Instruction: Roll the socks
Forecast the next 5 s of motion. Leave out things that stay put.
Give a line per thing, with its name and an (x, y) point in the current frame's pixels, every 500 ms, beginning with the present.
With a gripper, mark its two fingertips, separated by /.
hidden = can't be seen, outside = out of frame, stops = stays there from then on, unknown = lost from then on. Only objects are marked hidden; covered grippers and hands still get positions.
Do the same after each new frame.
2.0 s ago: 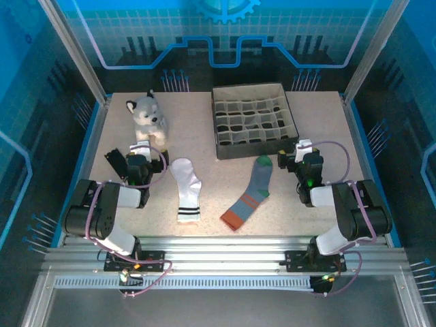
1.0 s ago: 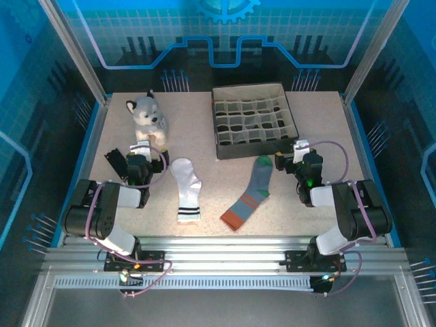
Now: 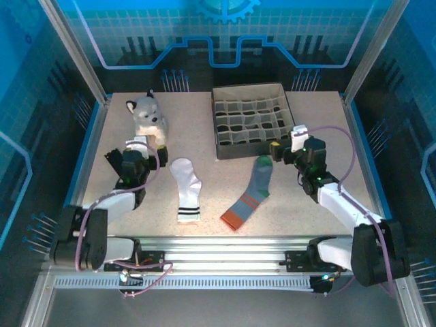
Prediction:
white sock with black stripes: (187, 189) (187, 189) (187, 189) (187, 189) (197, 183) stops
robot's left gripper: (137, 148)/(161, 147) (144, 177)/(161, 171) (166, 202)/(173, 196) (177, 200)/(181, 197) (190, 185)/(193, 182) (182, 173)/(189, 171) (180, 205)/(185, 202) (186, 204)/(191, 201) (188, 208)/(191, 206) (192, 206)/(192, 206) (186, 213)/(192, 208)
robot's right gripper: (276, 143)/(299, 138) (218, 165)/(234, 154) (191, 172)/(197, 166) (189, 172)/(195, 168) (201, 159)/(207, 155) (206, 171)/(212, 164) (212, 199)/(215, 196) (207, 202)/(211, 199) (207, 206)/(212, 202) (210, 203)/(215, 200) (210, 204)/(215, 201)

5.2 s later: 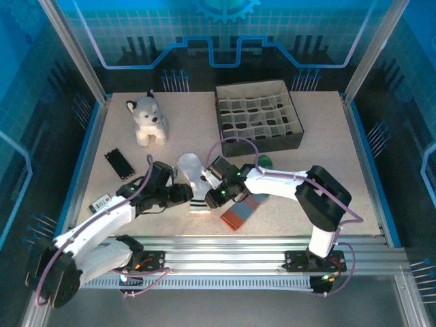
robot's left gripper: (182, 199)/(191, 195) (185, 188)/(193, 196) (197, 204)/(198, 213) (196, 205)/(196, 213) (195, 208)/(195, 215) (194, 212)/(194, 212) (195, 213)/(195, 213) (194, 213)/(194, 213) (195, 209)/(195, 209) (196, 204)/(196, 207) (200, 195)/(202, 203)
robot's right gripper: (210, 203)/(215, 199) (217, 188)/(224, 180) (222, 197)/(225, 184) (216, 205)/(218, 191) (215, 212)/(216, 199) (213, 212)/(215, 199) (209, 218)/(209, 204) (207, 218)/(207, 206) (205, 214)/(205, 209) (206, 211)/(206, 210) (213, 203)/(213, 203)

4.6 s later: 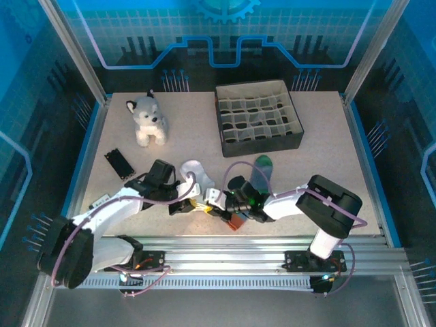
white sock with black stripes: (200, 185) (203, 185) (206, 188) (209, 191) (209, 190) (209, 189) (209, 189) (210, 188) (209, 188) (209, 187) (206, 186)
robot's left gripper: (195, 201)/(196, 205) (201, 196)/(204, 204) (205, 198)/(212, 206) (209, 200)/(216, 209) (209, 205)/(215, 212) (211, 205)/(213, 207) (211, 206)/(212, 207) (214, 205)/(215, 206) (212, 205)/(213, 206) (211, 205)/(211, 205) (208, 204)/(209, 204)
robot's right gripper: (206, 209)/(206, 208) (215, 205)/(215, 205) (222, 209)/(222, 209) (223, 211)/(223, 211) (223, 209)/(223, 209) (222, 208)/(222, 208) (220, 204)/(224, 200) (226, 211)/(228, 205) (225, 215)/(225, 208) (221, 214)/(221, 205) (217, 212)/(216, 203)

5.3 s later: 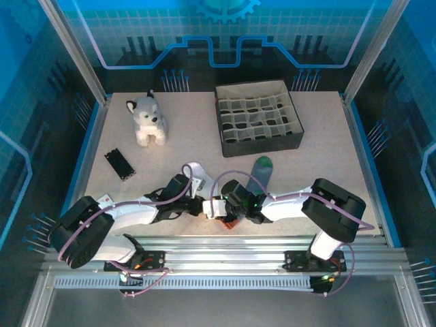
white sock with black stripes: (204, 185) (203, 182) (201, 179) (200, 176) (200, 177) (200, 178) (200, 179) stops
robot's left gripper: (204, 203)/(205, 204) (201, 198)/(202, 198) (199, 190)/(200, 190) (195, 184)/(199, 185) (187, 166)/(192, 173) (204, 195)/(205, 204) (207, 190)/(207, 199) (208, 192)/(208, 202) (208, 199)/(208, 201) (204, 202)/(204, 202) (200, 203)/(200, 203)
robot's right gripper: (214, 211)/(214, 203) (210, 208)/(209, 199) (205, 198)/(205, 195) (210, 194)/(210, 194) (213, 198)/(213, 198) (213, 197)/(213, 197) (214, 197)/(214, 197) (214, 198)/(214, 197) (215, 199)/(215, 199) (215, 199)/(215, 194) (214, 200)/(215, 193)

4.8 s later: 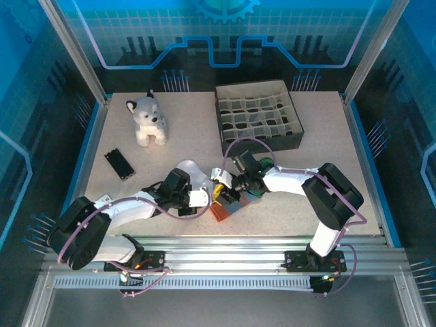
white sock with black stripes: (199, 181) (199, 183) (199, 183) (199, 183) (197, 183) (194, 182) (194, 182) (196, 181) (199, 174) (201, 168) (203, 166)
robot's left gripper: (201, 202)/(201, 202) (199, 205)/(199, 205) (197, 205)/(197, 205) (196, 205)/(196, 205) (196, 204)/(196, 204) (193, 190)/(195, 197) (171, 174)/(183, 177) (179, 182)/(187, 179) (191, 167)/(199, 164) (197, 141)/(205, 141) (189, 154)/(194, 162)
robot's right gripper: (214, 200)/(215, 193) (213, 197)/(214, 189) (212, 200)/(212, 191) (210, 207)/(210, 196) (210, 206)/(210, 199) (205, 205)/(205, 204) (209, 201)/(209, 201) (211, 202)/(211, 201) (210, 194)/(210, 194) (213, 187)/(213, 187) (213, 187)/(213, 187)

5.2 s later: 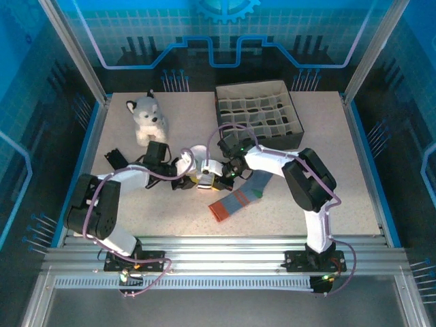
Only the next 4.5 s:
robot's left gripper: (196, 172)/(198, 180) (200, 176)/(201, 184) (197, 177)/(198, 185) (203, 178)/(203, 185) (204, 177)/(205, 181) (205, 176)/(205, 183) (204, 179)/(204, 186) (206, 182)/(206, 182) stops
robot's right gripper: (213, 187)/(213, 187) (212, 187)/(212, 187) (213, 185)/(213, 185) (214, 185)/(214, 185) (214, 185)/(214, 185) (214, 185)/(214, 185) (214, 185)/(214, 185) (215, 184)/(215, 184) (215, 179)/(218, 177) (224, 174)/(226, 172)

